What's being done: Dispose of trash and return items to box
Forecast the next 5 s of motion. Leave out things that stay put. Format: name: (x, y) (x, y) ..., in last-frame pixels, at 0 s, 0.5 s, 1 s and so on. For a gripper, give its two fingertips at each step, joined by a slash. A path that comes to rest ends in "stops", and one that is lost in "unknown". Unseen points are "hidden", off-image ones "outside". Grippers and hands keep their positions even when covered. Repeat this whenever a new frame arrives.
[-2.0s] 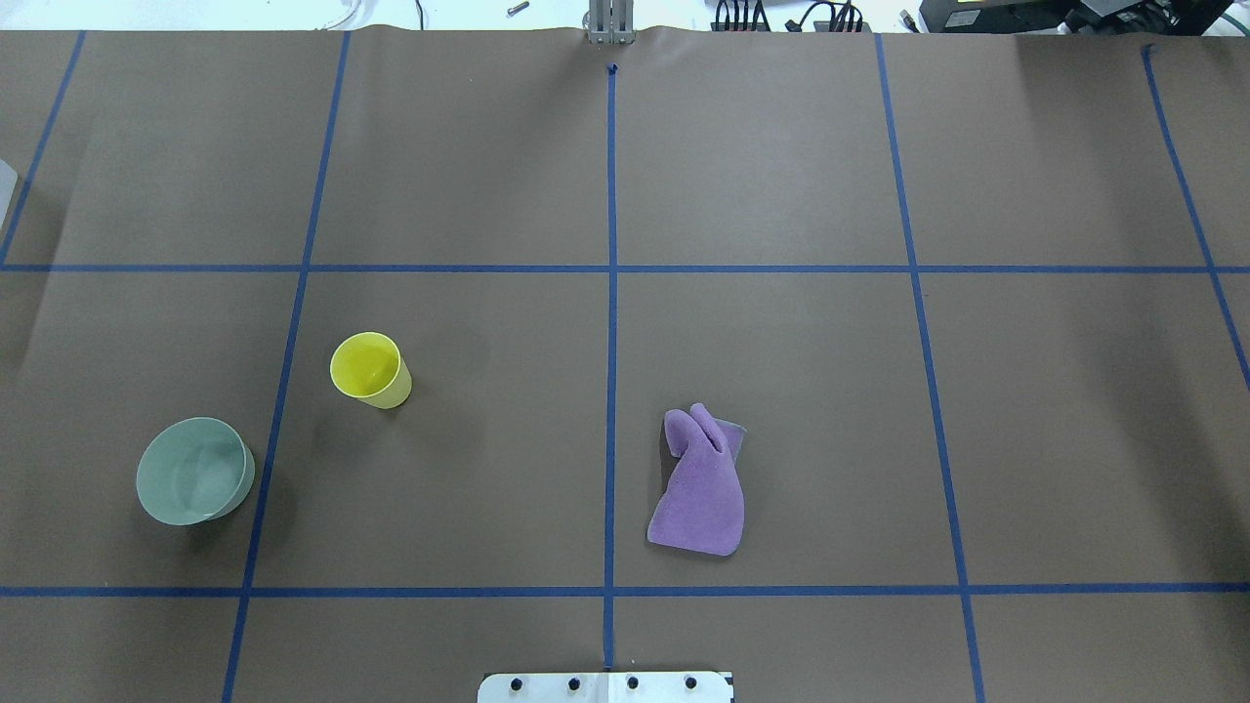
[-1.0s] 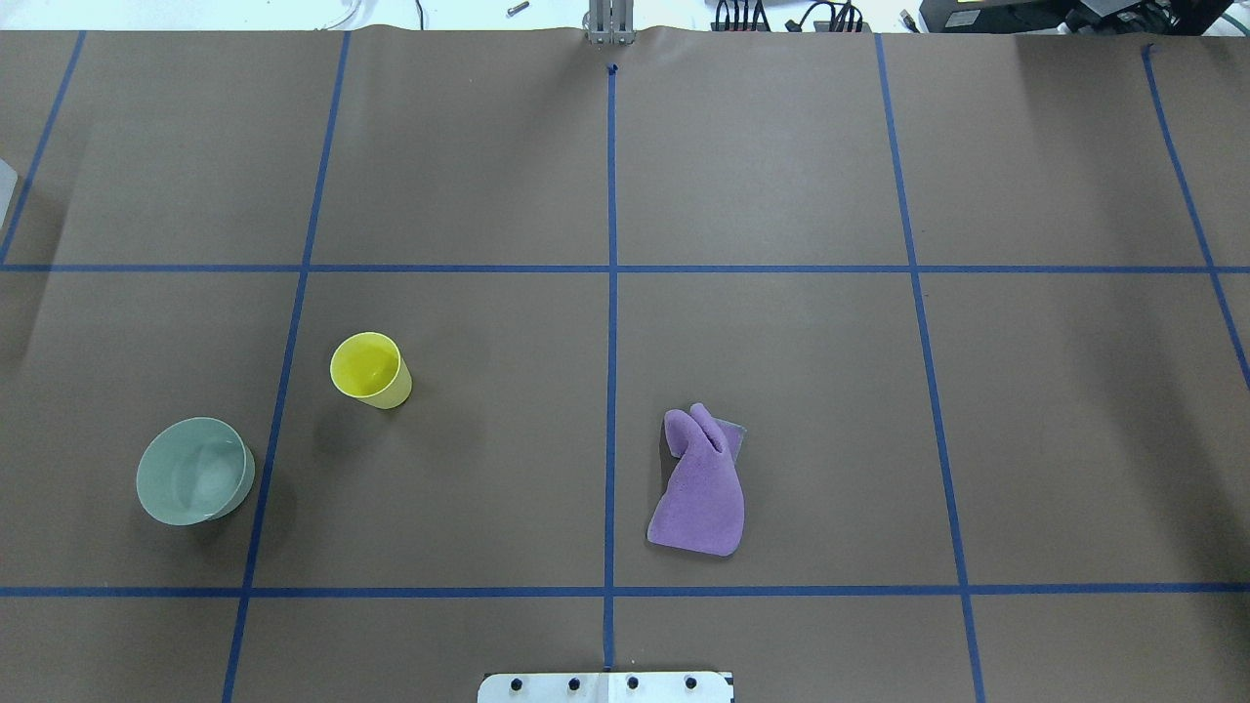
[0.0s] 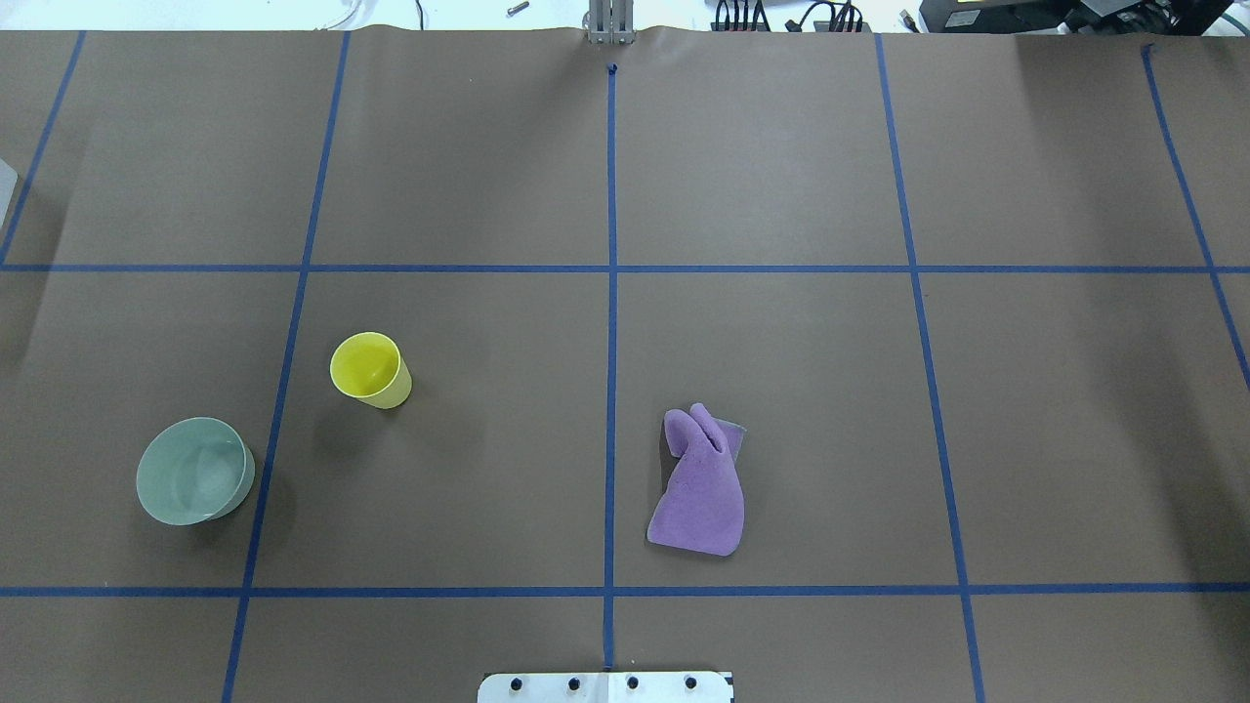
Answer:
yellow cup: (371, 369) (371, 369) (371, 369) (371, 369) (371, 369) (371, 369) (377, 365) (299, 324) (158, 266) hidden hidden
robot's left gripper: outside outside/(22, 275) (123, 339)/(203, 346) (249, 341)/(322, 344) (291, 346)/(336, 348) (312, 352)/(352, 354) (344, 355)/(345, 355) (283, 317)/(285, 317) (44, 228)/(46, 229) outside outside
robot's right gripper: outside (1200, 291)/outside (1119, 298)/(1200, 284) (1098, 301)/(1180, 285) (1095, 301)/(1177, 285) (1095, 302)/(1177, 285) (1094, 302)/(1176, 285) (1092, 301)/(1174, 285) stops

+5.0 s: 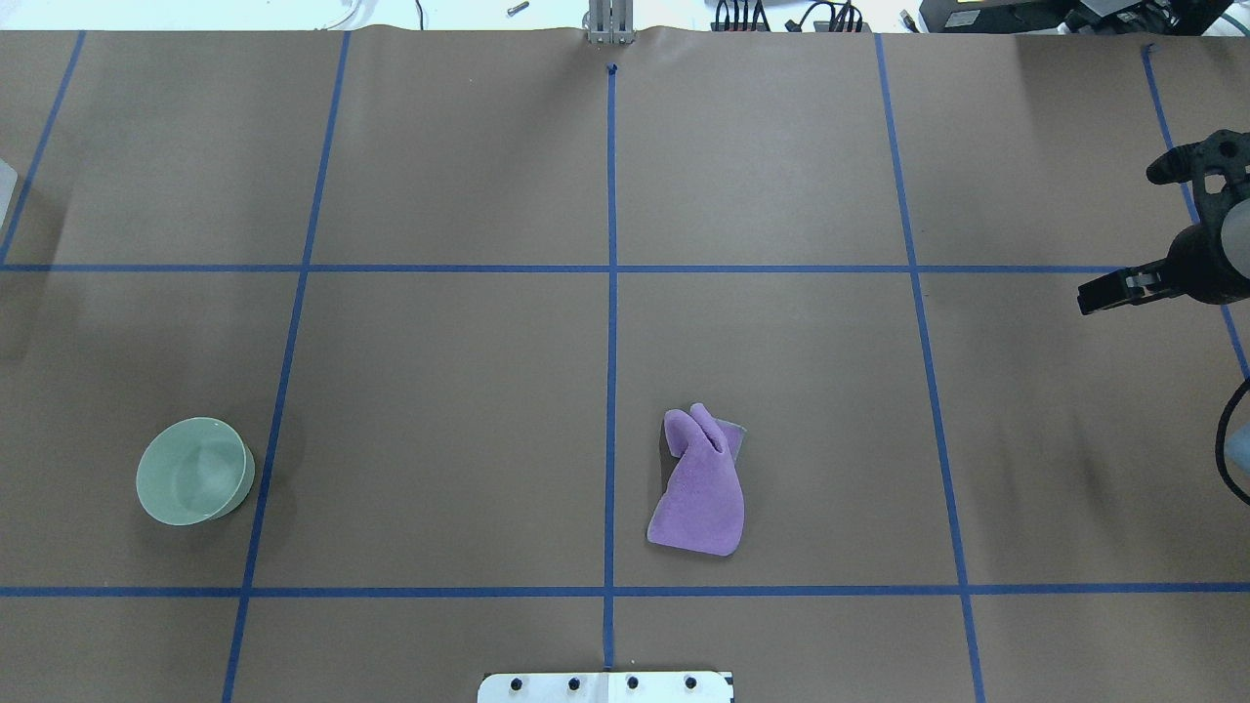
robot's left gripper: outside outside outside outside outside outside outside/(51, 287) (30, 345)/(92, 365) (95, 423)/(157, 440) (122, 430)/(181, 446) (162, 434)/(176, 437)

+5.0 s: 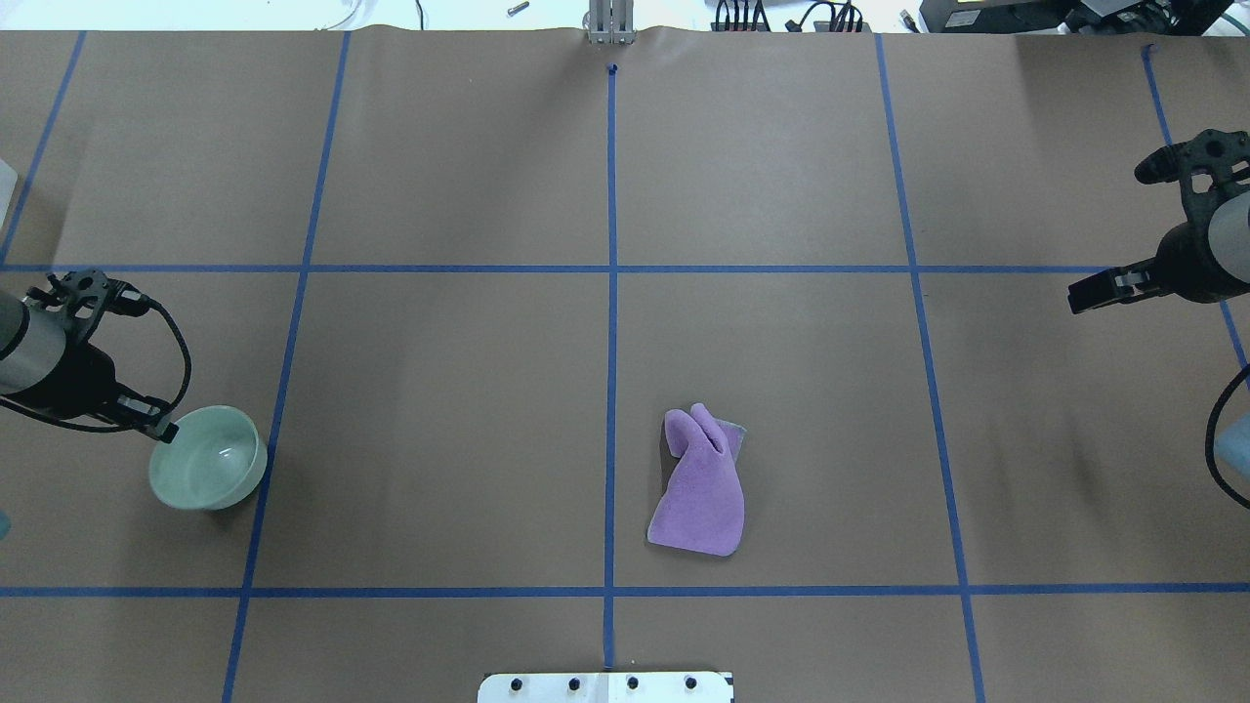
pale green bowl: (207, 457) (223, 445) (190, 402) (80, 328) hidden hidden hidden hidden hidden hidden hidden
robot's left gripper: (159, 433)/(178, 438) (177, 431)/(178, 431) (140, 393)/(140, 393) (29, 321)/(29, 321) outside outside outside outside outside outside outside
robot's right gripper: (1075, 304)/(1155, 286) (1074, 304)/(1154, 287) (1071, 301)/(1151, 284) (1070, 300)/(1151, 283) (1070, 300)/(1151, 283) (1070, 301)/(1150, 284) (1070, 300)/(1150, 283) (1068, 300)/(1149, 283) (1067, 300)/(1147, 283) (1060, 300)/(1140, 284) (963, 313)/(1041, 307)

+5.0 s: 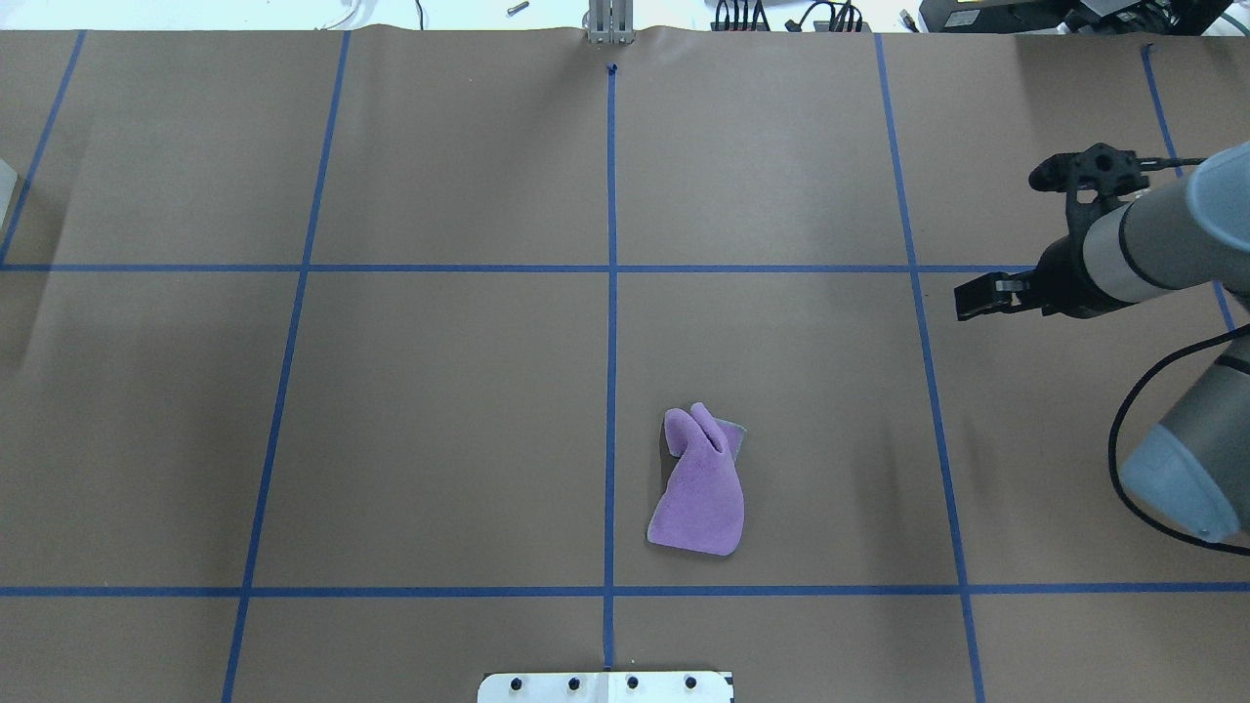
purple cloth: (699, 484) (699, 484) (699, 484) (699, 484) (700, 484) (705, 471) (761, 427) (920, 344) (1098, 263) hidden hidden
robot's right gripper: (969, 312)/(1048, 305) (878, 359)/(963, 357) (776, 434)/(863, 432) (692, 475)/(771, 477) (698, 469)/(741, 470) (721, 447)/(723, 447) (779, 373)/(782, 373) (976, 254)/(979, 254) outside outside outside

